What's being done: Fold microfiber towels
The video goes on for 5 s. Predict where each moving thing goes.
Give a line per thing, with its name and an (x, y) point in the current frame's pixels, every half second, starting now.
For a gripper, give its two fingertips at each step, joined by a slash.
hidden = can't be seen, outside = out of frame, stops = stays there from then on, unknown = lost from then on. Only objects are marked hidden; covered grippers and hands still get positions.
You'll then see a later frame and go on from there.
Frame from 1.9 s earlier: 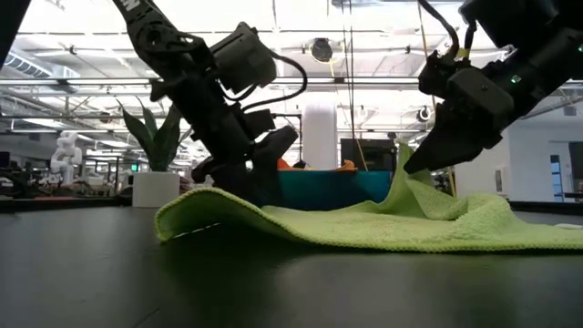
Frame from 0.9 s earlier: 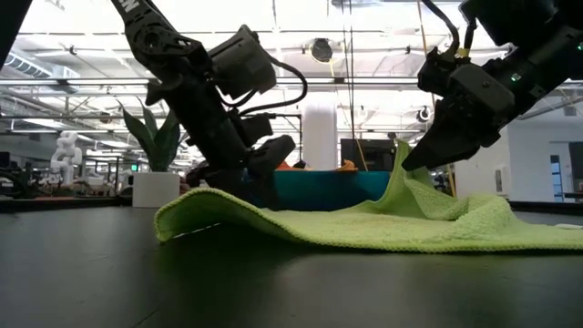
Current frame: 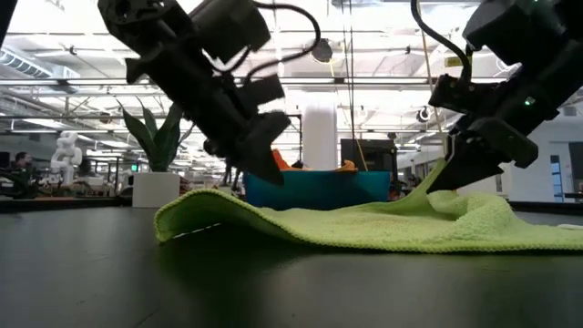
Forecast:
left gripper: (283, 185)/(275, 183) (277, 186)/(262, 185) (272, 199)/(248, 198) (274, 210)/(240, 207) (273, 211)/(255, 210) (275, 210)/(268, 209) (271, 201)/(266, 201) (273, 201)/(268, 201) (275, 201)/(269, 201) (276, 195)/(271, 195) (278, 185)/(273, 185)
right gripper: (426, 191)/(431, 192) (430, 179)/(434, 181) (433, 170)/(437, 173) (442, 179)/(446, 181) (475, 204)/(482, 206) (464, 203)/(471, 205) (455, 211)/(465, 212) (451, 194)/(447, 185) (463, 206)/(459, 200) (467, 209)/(463, 204) (465, 204)/(461, 201)

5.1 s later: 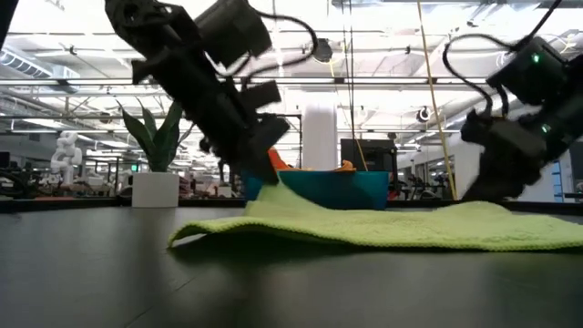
green microfiber towel: (373, 223) (373, 209) (373, 195) (373, 180) (370, 183) (367, 186) (369, 195) (380, 198) (386, 197) (384, 214) (383, 227)
left gripper: (279, 183)/(273, 183) (259, 152)/(254, 154) (239, 121)/(234, 125) (219, 90)/(214, 96) (233, 94)/(229, 99) (248, 98)/(243, 103) (242, 126)/(237, 131) (228, 152)/(223, 159) (206, 158)/(200, 167) (184, 165)/(194, 164) (212, 148)/(228, 148)
right gripper: (465, 203)/(461, 200) (483, 160)/(480, 157) (502, 118)/(499, 114) (521, 75)/(517, 71) (490, 83)/(487, 79) (460, 90)/(456, 87) (487, 121)/(482, 116) (549, 144)/(543, 137) outside outside outside

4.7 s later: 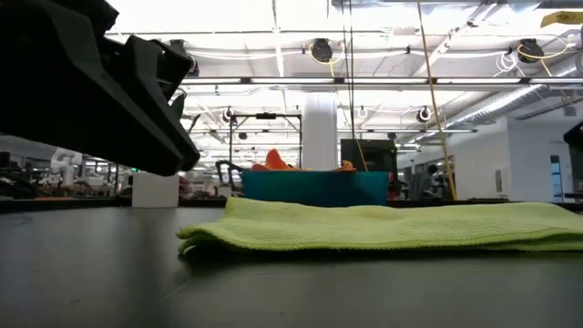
green microfiber towel: (383, 227) (383, 227) (383, 227) (385, 226) (397, 221) (409, 217) (422, 210) (434, 197) (434, 195) (429, 191) (423, 183)
left gripper: (175, 170)/(197, 162) (237, 134)/(248, 138) (299, 97)/(300, 113) (356, 70)/(348, 96) (399, 82)/(381, 107) (441, 95)/(413, 119) (480, 106)/(444, 128) (494, 106)/(457, 124) (488, 106)/(467, 117) (482, 104)/(476, 110) (477, 90)/(472, 97)
right gripper: outside outside outside (514, 204)/(501, 197) (509, 186)/(498, 180) (505, 168)/(495, 162) (497, 145)/(489, 140) (486, 113)/(479, 108) (487, 112)/(475, 101) (505, 126)/(488, 110) (550, 157)/(531, 138)

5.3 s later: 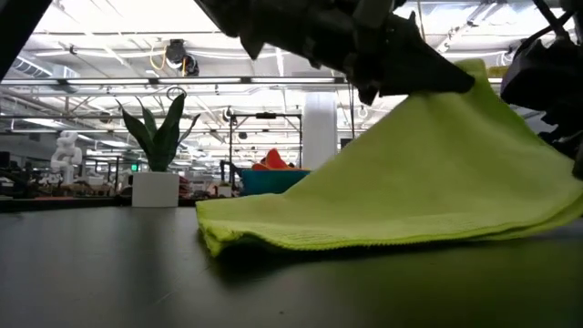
green microfiber towel: (419, 178) (408, 179) (401, 167) (369, 121) (322, 135) (274, 149) (239, 162) (248, 173) (253, 183) (240, 186) (228, 190)
left gripper: (474, 82)/(469, 89) (462, 87)/(457, 94) (458, 87)/(454, 94) outside outside outside outside outside (247, 103)/(242, 107) (214, 111)/(209, 116) (180, 119)/(176, 125)
right gripper: (578, 176)/(558, 155) (553, 167)/(537, 157) (545, 170)/(541, 163) outside outside outside outside outside (341, 98)/(338, 93) (336, 116)/(332, 109) (331, 134)/(326, 126)

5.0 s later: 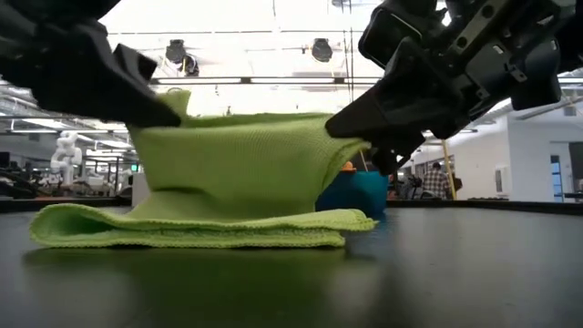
green microfiber towel: (228, 190) (228, 204) (228, 219) (228, 226) (228, 226) (228, 226) (228, 227) (230, 226) (204, 225) (172, 227) (164, 230)
left gripper: (180, 119)/(176, 125) (148, 149)/(158, 139) (115, 179)/(140, 153) (148, 157)/(100, 197) (144, 166)/(128, 182) (141, 175)/(156, 167) (143, 188)/(179, 163) (151, 185)/(169, 172) (117, 143)/(128, 134) (70, 124)/(82, 116) (46, 113)/(74, 110)
right gripper: (331, 134)/(326, 126) (344, 128)/(359, 143) (358, 122)/(392, 160) (340, 144)/(364, 159) (374, 163)/(380, 172) (408, 182)/(395, 184) (434, 195)/(406, 193) (430, 190)/(404, 190) (429, 188)/(402, 188) (417, 181)/(394, 180) (378, 173)/(366, 168)

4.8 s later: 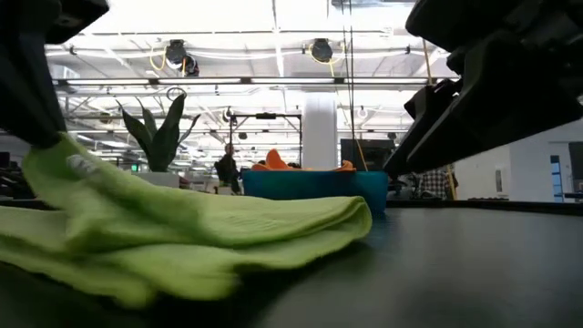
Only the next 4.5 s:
green microfiber towel: (164, 230) (164, 231) (164, 232) (163, 233) (158, 235) (229, 214) (299, 163) (316, 142) (303, 150) (306, 162)
left gripper: (49, 144)/(63, 137) (41, 67)/(91, 71) (162, 145)/(176, 135) (205, 196)/(211, 191) (195, 210)/(202, 205) (231, 171)/(236, 167) (273, 111)/(278, 107) (281, 106)/(285, 102) (269, 127)/(273, 124) (267, 157)/(264, 150)
right gripper: (401, 173)/(385, 170) (344, 173)/(337, 164) (330, 200)/(368, 219) (322, 203)/(364, 222) (325, 212)/(355, 226) (355, 189)/(369, 197) (357, 118)/(363, 123) (346, 98)/(351, 103) (333, 134)/(338, 138) (341, 157)/(353, 159)

